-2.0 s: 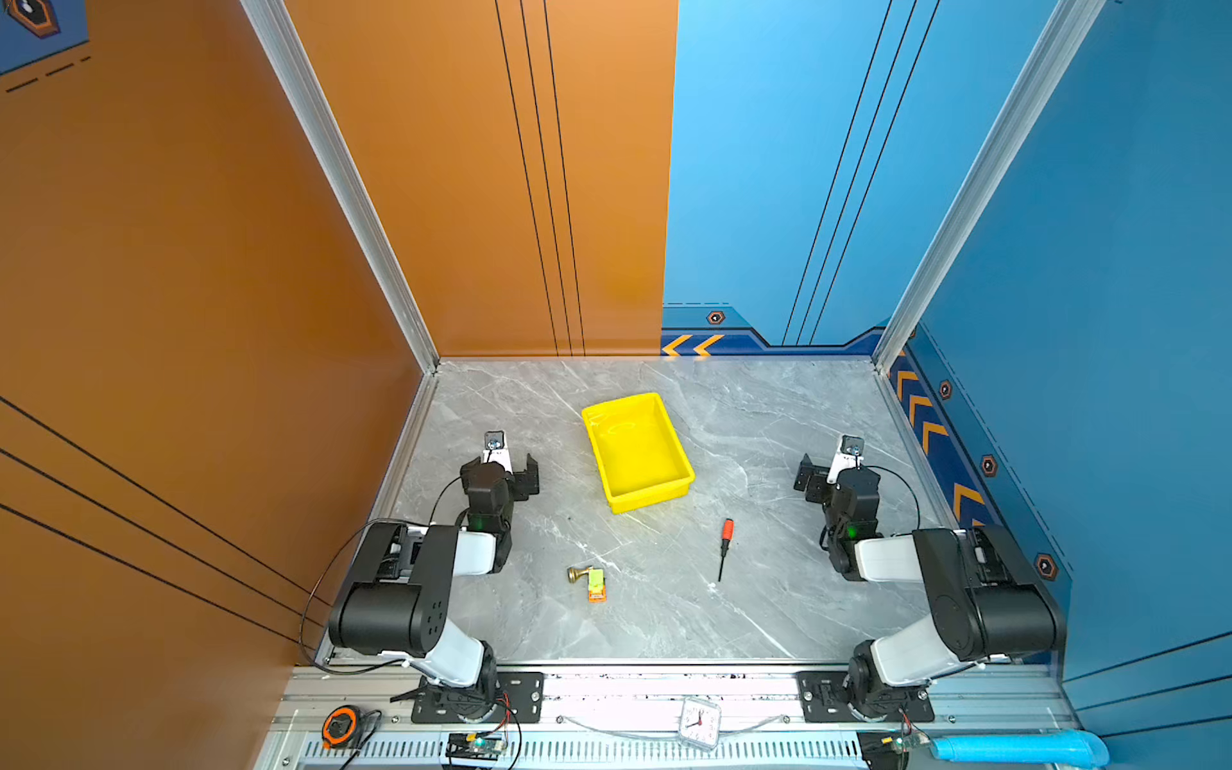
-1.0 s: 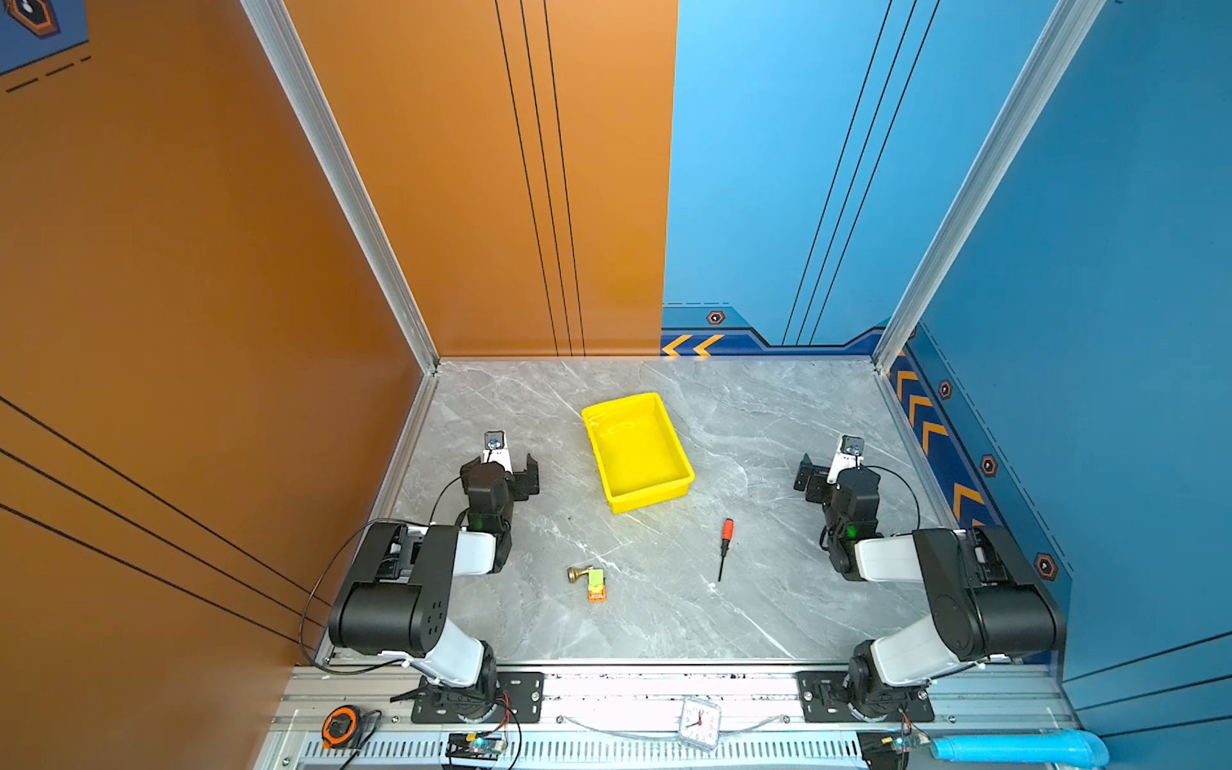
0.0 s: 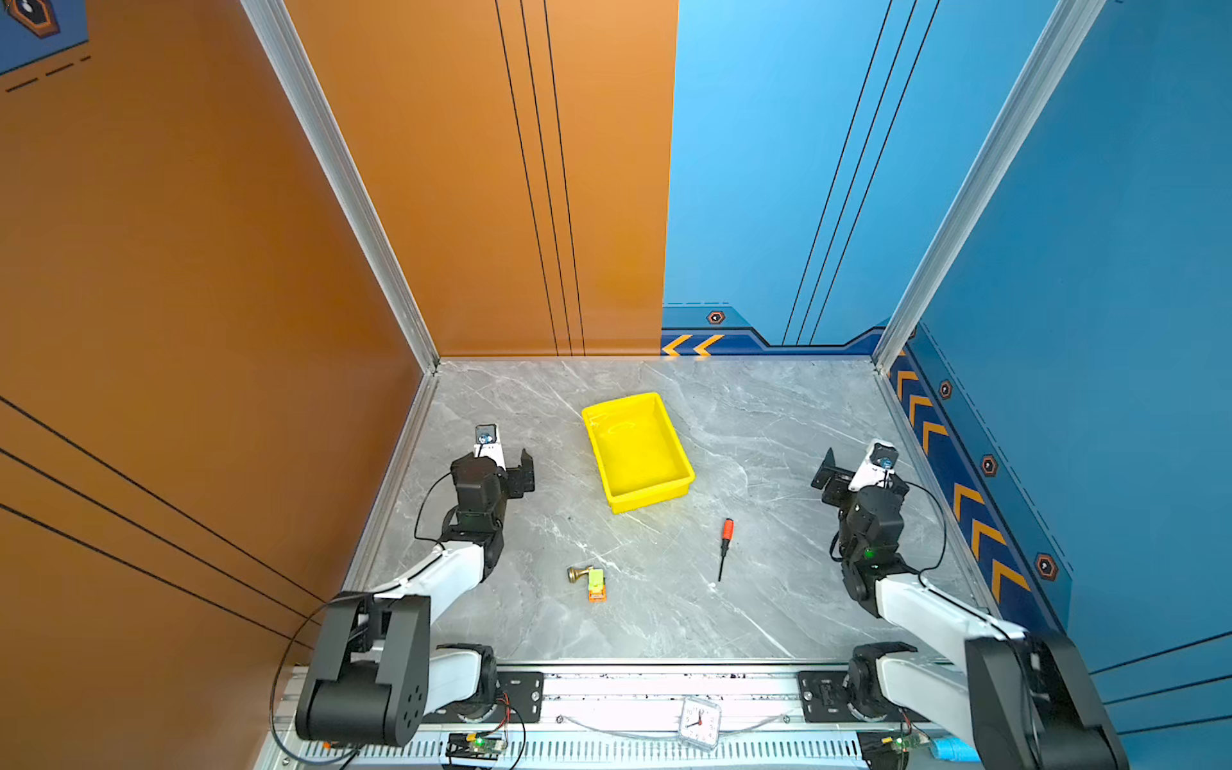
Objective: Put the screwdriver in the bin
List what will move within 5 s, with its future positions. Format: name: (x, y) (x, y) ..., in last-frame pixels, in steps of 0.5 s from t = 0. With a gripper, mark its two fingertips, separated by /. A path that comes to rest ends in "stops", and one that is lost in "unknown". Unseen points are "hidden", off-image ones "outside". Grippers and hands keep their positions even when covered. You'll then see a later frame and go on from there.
red-handled screwdriver: (724, 545) (724, 545) (724, 545) (724, 545) (724, 545) (724, 545) (727, 540) (706, 498) (655, 434) (641, 427) (639, 443)
robot's left gripper: (476, 455)/(524, 452) (496, 474)/(545, 461) (539, 513)/(587, 506) (554, 527)/(603, 524) (555, 528)/(603, 526) (554, 528)/(603, 526) (551, 527)/(600, 525) (534, 517)/(582, 512) (561, 480)/(606, 481) (574, 466)/(618, 467) (582, 463)/(625, 466)
robot's right gripper: (830, 452)/(882, 467) (824, 471)/(870, 497) (754, 510)/(802, 524) (725, 525)/(769, 532) (715, 528)/(743, 531) (721, 532)/(736, 533) (726, 532)/(734, 532) (700, 476)/(709, 476) (648, 417)/(656, 416) (633, 414)/(640, 413) (632, 431)/(639, 430)

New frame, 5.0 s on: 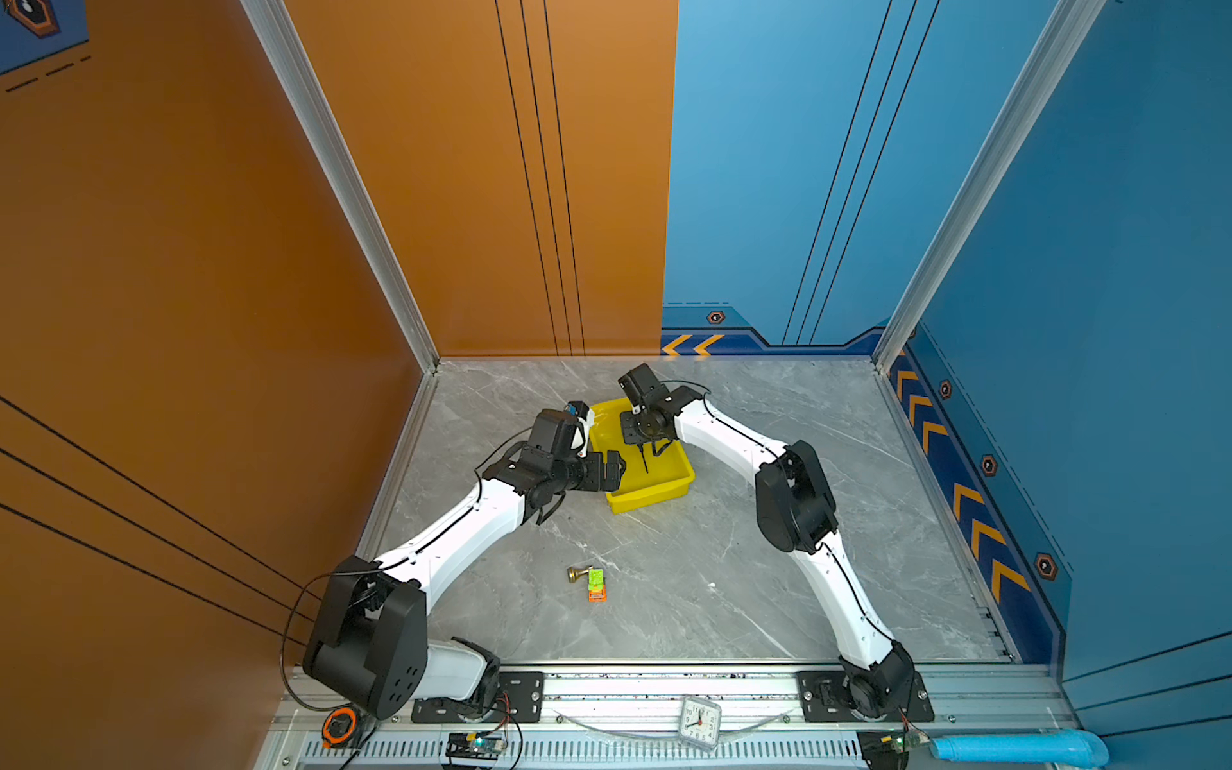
robot's left gripper: (581, 463)/(624, 466) (578, 463)/(621, 466) (576, 467)/(618, 469) (574, 466)/(618, 468) (571, 468)/(614, 471) (563, 471)/(608, 475) (552, 480)/(599, 484) (526, 495)/(575, 498) (502, 497)/(553, 500) (478, 497)/(532, 497) (468, 506)/(522, 505)
robot's right gripper: (632, 431)/(639, 429) (632, 440)/(639, 439) (632, 441)/(639, 440) (631, 442)/(640, 440) (626, 444)/(640, 441) (615, 427)/(634, 424) (612, 430)/(636, 425) (639, 437)/(673, 428) (720, 465)/(771, 456) (804, 476)/(860, 485) (826, 508)/(881, 517)

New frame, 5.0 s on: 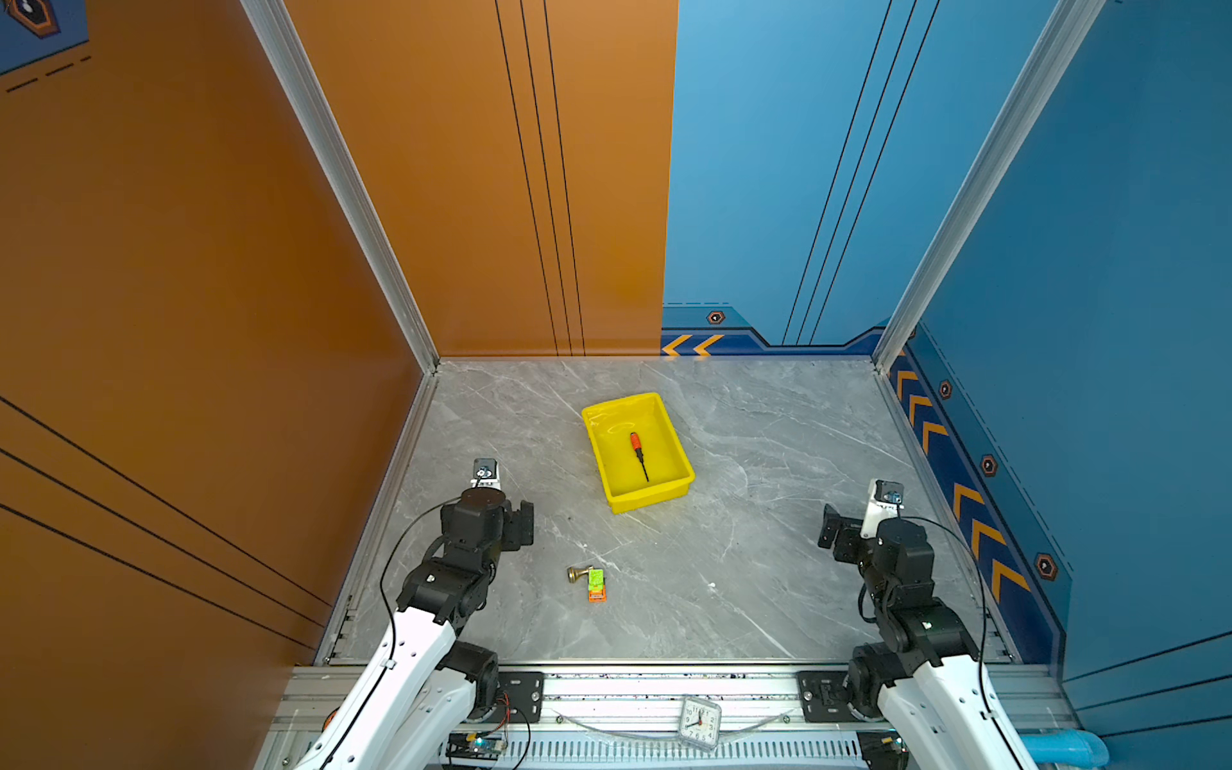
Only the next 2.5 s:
robot's left gripper: (468, 506)/(522, 505) (468, 518)/(520, 516) (477, 497)/(527, 496) (489, 468)/(537, 470) (488, 461)/(535, 463) (479, 466)/(525, 464)
robot's right gripper: (826, 508)/(881, 517) (815, 505)/(867, 511) (806, 486)/(856, 492) (801, 462)/(849, 467) stops

